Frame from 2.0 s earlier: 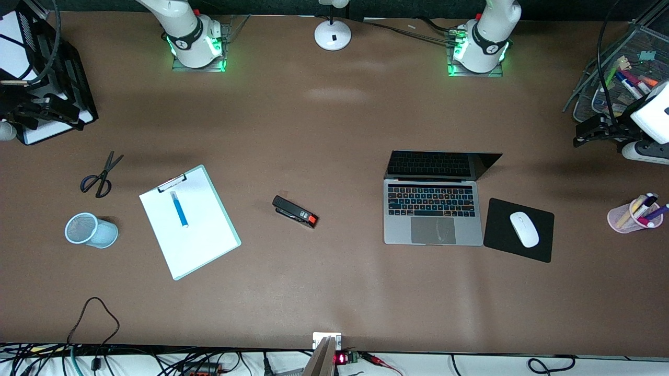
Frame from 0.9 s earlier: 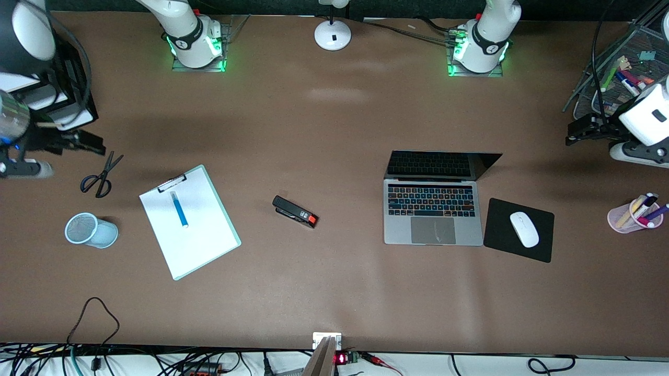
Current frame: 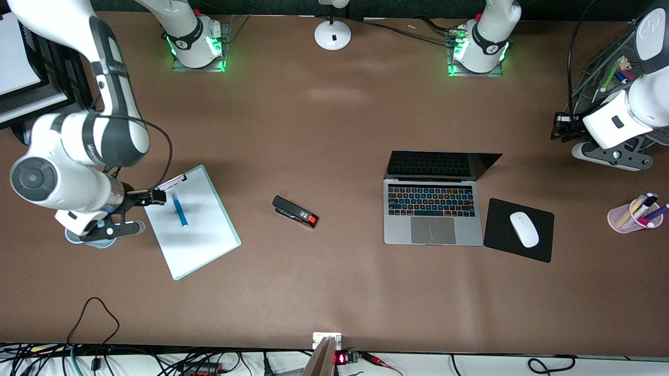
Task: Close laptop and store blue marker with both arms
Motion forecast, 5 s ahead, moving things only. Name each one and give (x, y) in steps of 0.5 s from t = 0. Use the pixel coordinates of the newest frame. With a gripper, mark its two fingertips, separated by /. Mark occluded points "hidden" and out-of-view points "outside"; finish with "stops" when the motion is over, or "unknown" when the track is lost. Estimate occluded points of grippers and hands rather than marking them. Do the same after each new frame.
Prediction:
silver laptop: (436, 197) (436, 197) (436, 197) (436, 197) (434, 206) (433, 211) stops
robot's left gripper: (552, 136)/(562, 139) (528, 123)/(530, 124) (476, 127)/(477, 127) (455, 137)/(455, 137) (445, 171)/(446, 171) (449, 209)/(449, 209) (446, 225)/(446, 225) (440, 227)/(440, 227) (438, 226)/(438, 226) (460, 228)/(460, 228) (508, 199)/(509, 199)
robot's right gripper: (128, 208)/(161, 202) (146, 215)/(176, 206) (159, 218)/(186, 209) (165, 220)/(190, 211) (169, 223)/(192, 215) (171, 225)/(190, 218) (173, 227)/(190, 221) (175, 227)/(189, 222) stops

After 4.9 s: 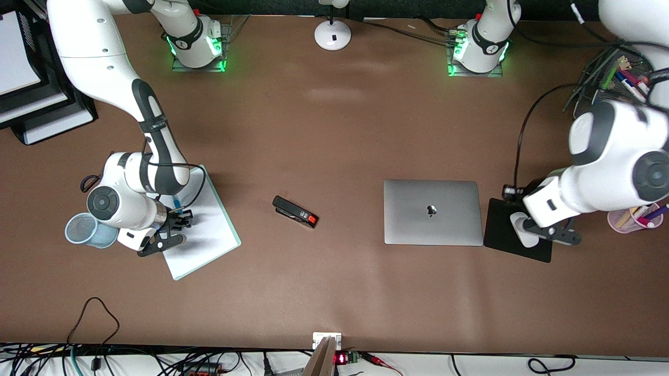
blue marker: (179, 209) (180, 209) (180, 209) (170, 216) hidden hidden (101, 231) (86, 224) (68, 220) stops
robot's left gripper: (505, 203)/(506, 203) (517, 173)/(526, 176) (512, 165)/(544, 175) (518, 159)/(556, 169) (534, 157)/(575, 165) (542, 155)/(582, 160) stops
robot's right gripper: (180, 228)/(189, 225) (181, 228)/(188, 226) (182, 228)/(187, 226) (175, 238)/(180, 235) (158, 243)/(163, 239) (133, 241)/(137, 236) (113, 242)/(117, 236) (100, 228)/(103, 221) (76, 222)/(79, 216) (74, 227)/(77, 221) (74, 227)/(78, 221)

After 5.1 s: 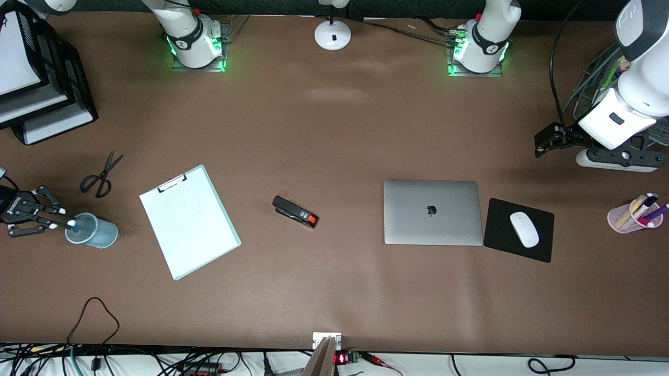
blue marker: (68, 223) (71, 226) (77, 227) (81, 227) (83, 227) (86, 227) (88, 228) (90, 233) stops
robot's left gripper: (537, 155)/(578, 158) (537, 155)/(578, 158) (537, 155)/(578, 158) (537, 155)/(578, 158) (537, 155)/(578, 158) (537, 155)/(578, 158) (539, 155)/(579, 158) (540, 155)/(580, 158) (544, 155)/(584, 157) (548, 155)/(588, 157) (553, 156)/(592, 157)
robot's right gripper: (75, 227)/(78, 221) (75, 228)/(79, 222) (81, 229)/(84, 223) (84, 230)/(87, 224) (85, 228)/(88, 222) (91, 227)/(94, 222) (91, 228)/(95, 221) (76, 236)/(90, 209) (47, 232)/(61, 199) (30, 221)/(44, 183) (77, 220)/(93, 182)

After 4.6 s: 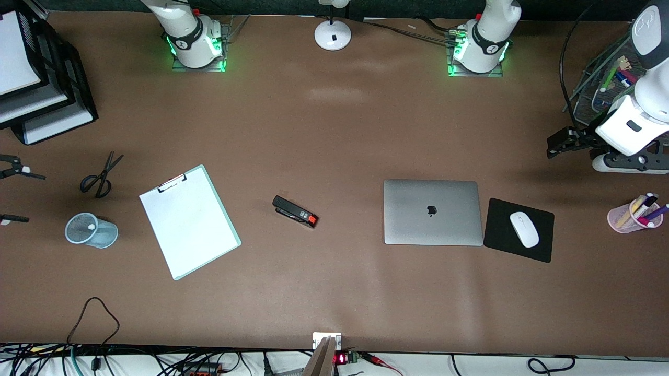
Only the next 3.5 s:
robot's right gripper: (33, 219)/(47, 180) (86, 220)/(103, 182) (124, 214)/(153, 186) (117, 200)/(151, 188) (67, 176)/(107, 176) (22, 162)/(63, 163) (34, 156)/(73, 157) (32, 137)/(71, 138)

